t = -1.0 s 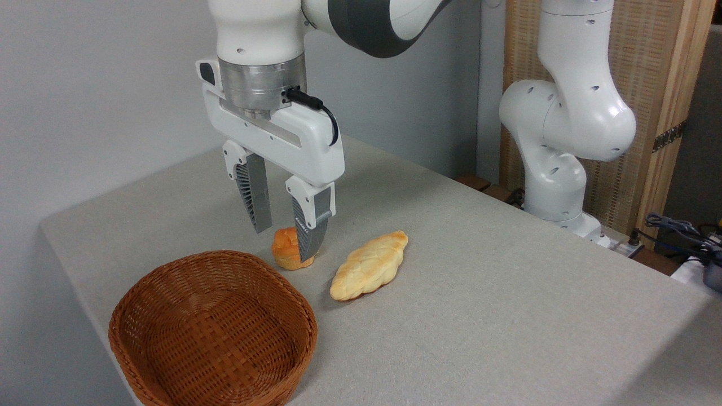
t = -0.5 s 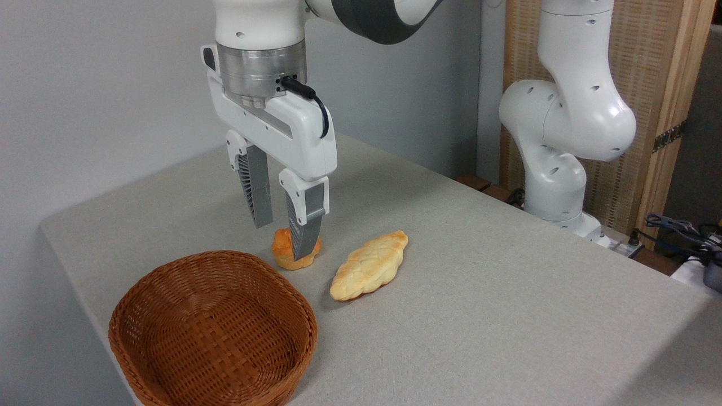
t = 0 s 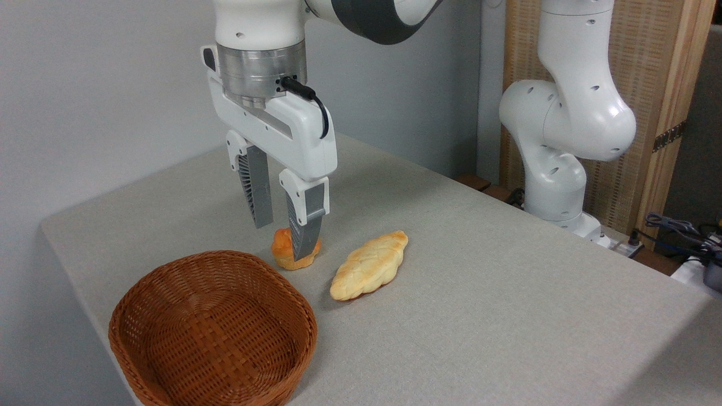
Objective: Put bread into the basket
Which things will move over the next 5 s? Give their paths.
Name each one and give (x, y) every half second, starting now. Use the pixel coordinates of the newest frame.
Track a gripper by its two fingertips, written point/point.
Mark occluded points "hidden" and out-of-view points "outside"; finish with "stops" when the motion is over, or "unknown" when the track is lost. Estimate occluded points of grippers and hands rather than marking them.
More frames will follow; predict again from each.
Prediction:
round orange bread roll: (296, 248) (296, 248) (296, 248) (296, 248) (296, 248) (294, 247) (294, 247) (293, 239) (291, 231) (276, 230) (241, 239)
robot gripper: (263, 224)/(302, 258) (270, 226)/(303, 257) (275, 217)/(300, 247) (283, 211)/(294, 238) (297, 222)/(307, 249) (292, 232)/(302, 261) (292, 233)/(301, 261) (290, 227)/(298, 248) (289, 220)/(294, 236) (273, 219)/(280, 232) (235, 225)/(248, 239)

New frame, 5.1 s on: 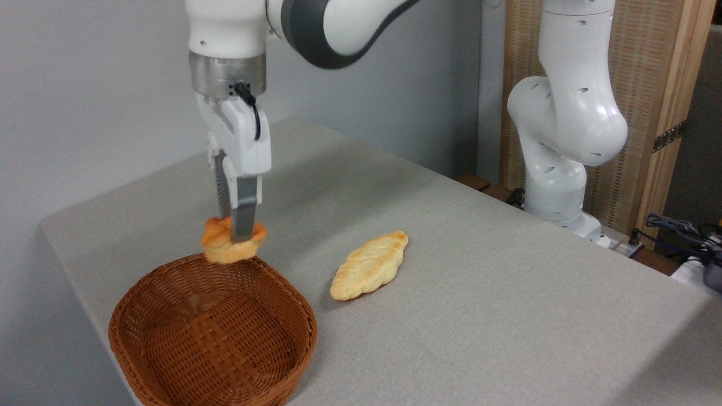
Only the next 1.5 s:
round orange bread roll: (233, 240) (217, 290) (203, 335) (182, 348)
robot gripper: (228, 227)/(241, 240) (209, 247)/(226, 270) (213, 238)/(235, 270) (223, 232)/(249, 265)

